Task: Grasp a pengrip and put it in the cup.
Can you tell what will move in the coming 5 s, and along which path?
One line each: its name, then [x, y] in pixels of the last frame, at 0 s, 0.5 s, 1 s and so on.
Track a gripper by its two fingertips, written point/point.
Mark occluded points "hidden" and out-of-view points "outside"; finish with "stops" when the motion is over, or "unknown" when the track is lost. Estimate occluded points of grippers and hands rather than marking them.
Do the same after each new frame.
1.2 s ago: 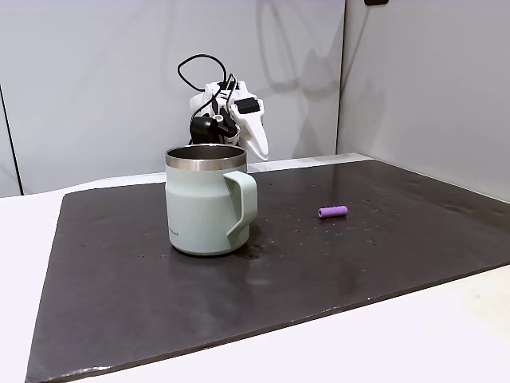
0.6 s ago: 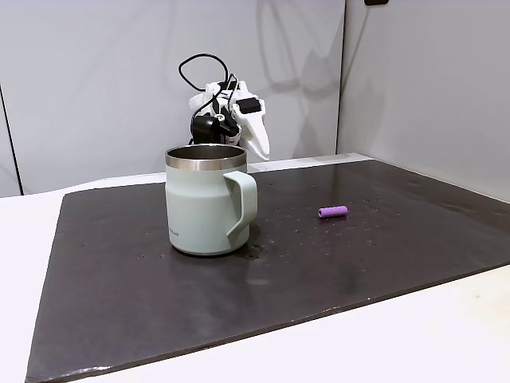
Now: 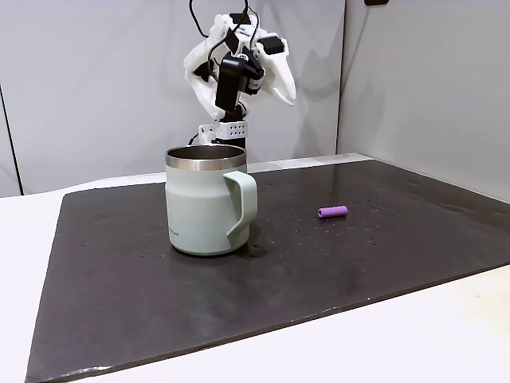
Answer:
purple pen grip: [333, 211] [333, 211] [333, 211] [333, 211] [333, 211] [327, 202] [298, 156] [270, 110] hidden hidden hidden
white robot gripper: [293, 99]/[292, 105] [319, 112]/[307, 124] [332, 154]/[319, 157] [342, 190]/[330, 186] [339, 205]/[330, 199] [331, 207]/[325, 201] [302, 160]/[298, 157] [273, 112]/[271, 113] [246, 87]/[249, 99] [221, 76]/[231, 104] [206, 69]/[220, 108]

